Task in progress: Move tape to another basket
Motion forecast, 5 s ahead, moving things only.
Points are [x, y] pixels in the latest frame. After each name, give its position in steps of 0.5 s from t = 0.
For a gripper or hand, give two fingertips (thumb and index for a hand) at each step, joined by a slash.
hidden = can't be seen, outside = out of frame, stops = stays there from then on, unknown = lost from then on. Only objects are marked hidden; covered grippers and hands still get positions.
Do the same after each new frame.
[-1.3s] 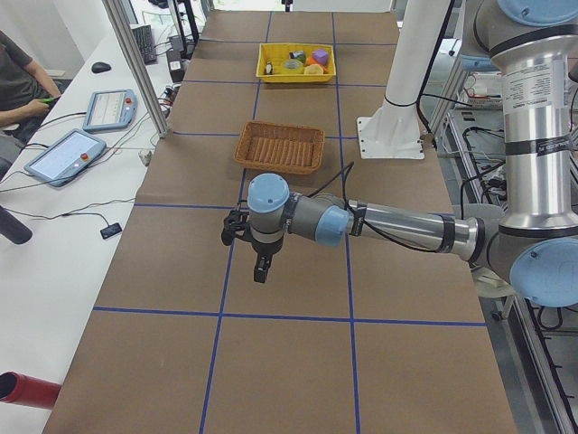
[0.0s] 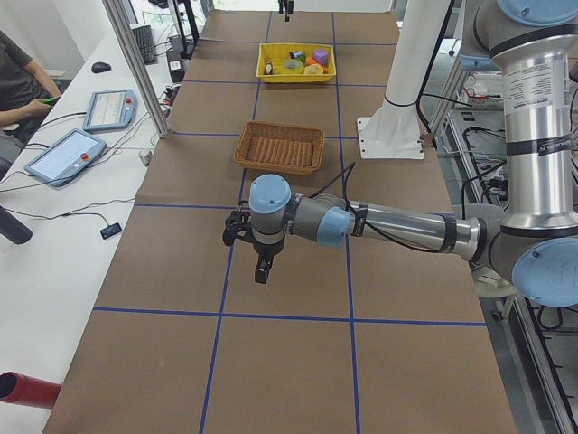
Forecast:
yellow tape roll: [292, 67] [292, 67] [292, 67] [292, 67] [292, 67] [292, 66] [291, 64] [290, 61] [291, 57] [294, 50] [300, 37]
robot's left gripper: [263, 279]/[272, 251] [263, 279]/[272, 251] [264, 279]/[273, 251] [264, 279]/[273, 251] [264, 280]/[273, 252] [264, 281]/[273, 252] [264, 280]/[272, 252] [263, 280]/[272, 252] [262, 278]/[271, 250] [260, 250]/[271, 222] [254, 210]/[264, 182]
robot's right gripper: [287, 22]/[281, 15] [288, 31]/[280, 25] [288, 33]/[281, 27] [286, 48]/[280, 41] [287, 64]/[280, 56] [289, 68]/[282, 61] [289, 69]/[286, 65] [287, 60]/[286, 59] [286, 55]/[285, 54] [288, 52]/[288, 52] [298, 42]/[298, 43]

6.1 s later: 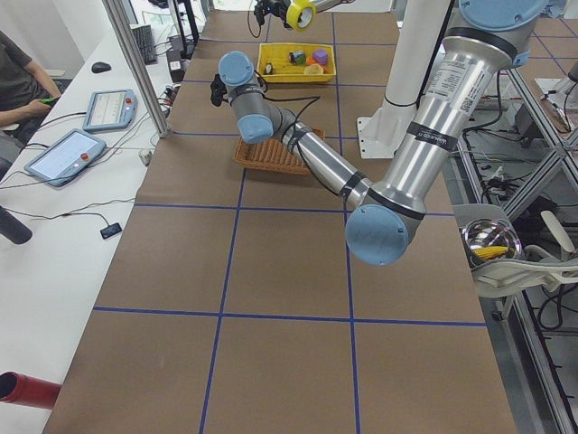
yellow tape roll: [301, 14] [290, 18] [280, 23] [270, 27] [269, 38] [271, 47] [274, 49] [278, 50] stops
robot's left gripper: [253, 123]/[258, 97] [252, 109]/[251, 82] [260, 86]/[253, 59] [259, 75]/[251, 49] [263, 66]/[253, 41] [271, 59]/[260, 34] [277, 56]/[266, 32] [277, 54]/[267, 32] [277, 52]/[269, 32] [275, 46]/[271, 37] [275, 45]/[272, 39]
robot's right gripper: [298, 21]/[298, 26] [279, 22]/[280, 26] [270, 31]/[271, 36] [272, 43]/[273, 48] [270, 50]/[271, 55] [272, 61]/[273, 66] [276, 66]/[277, 71] [280, 64]/[281, 70] [281, 63]/[282, 69] [280, 63]/[281, 69] [278, 57]/[281, 73]

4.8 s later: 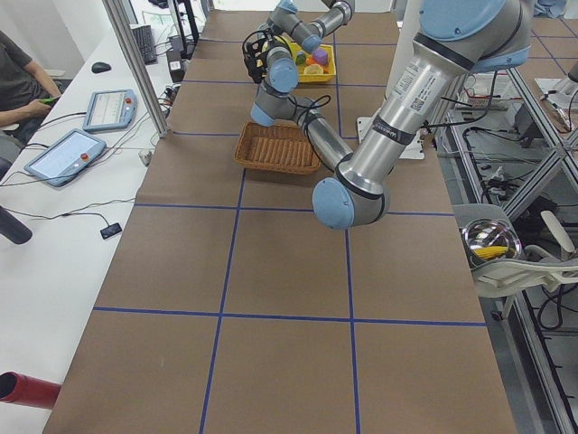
yellow tape roll: [279, 52] [276, 59] [274, 72] [272, 90] [272, 104] [275, 108] [283, 114] [293, 121] [290, 132] [286, 143] [284, 146]
robot's left gripper: [275, 45]/[272, 39] [278, 47]/[275, 41] [273, 74]/[271, 68] [268, 88]/[266, 83] [272, 92]/[270, 87] [273, 97]/[271, 91] [277, 108]/[275, 103] [289, 115]/[286, 111] [285, 130]/[282, 126] [281, 140]/[278, 137] [279, 143]/[277, 140]
robot's right gripper: [279, 60]/[281, 71] [279, 51]/[282, 69] [277, 38]/[278, 58] [276, 33]/[275, 49] [276, 32]/[276, 44] [280, 37]/[283, 42] [282, 37]/[282, 35] [278, 37]/[276, 31] [274, 32]/[271, 25] stops

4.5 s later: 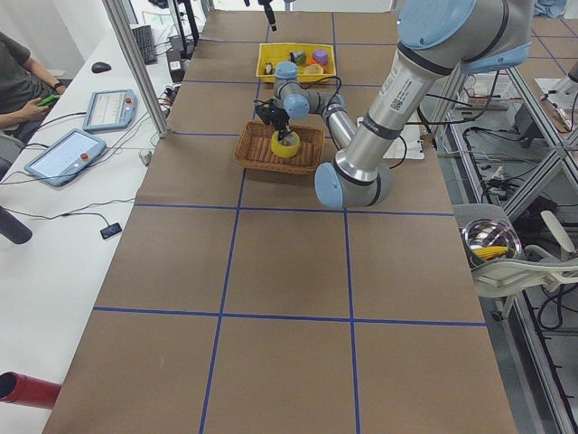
human hand on the left: [41, 99]/[49, 107] [44, 104]/[49, 109] [46, 109]/[49, 112] [44, 110]/[48, 113] [42, 111]/[47, 115] [42, 112]/[47, 115] [42, 112]/[46, 116] [43, 110]/[47, 114] stops
robot's left gripper: [281, 140]/[278, 137] [279, 143]/[277, 140] [281, 147]/[276, 140] [284, 141]/[274, 128] [279, 134]/[273, 118] [238, 169]/[244, 153] [204, 214]/[220, 195] [204, 259]/[220, 234] [213, 291]/[225, 261] [236, 299]/[246, 269] [238, 297]/[246, 267]
robot's right gripper: [275, 32]/[272, 25] [275, 32]/[272, 26] [275, 33]/[272, 26] [275, 33]/[272, 27] [275, 31]/[272, 24] [272, 25]/[269, 18] [269, 17]/[267, 9] [283, 15]/[280, 7] [288, 12]/[284, 5] [284, 9]/[280, 1] [283, 11]/[280, 3]

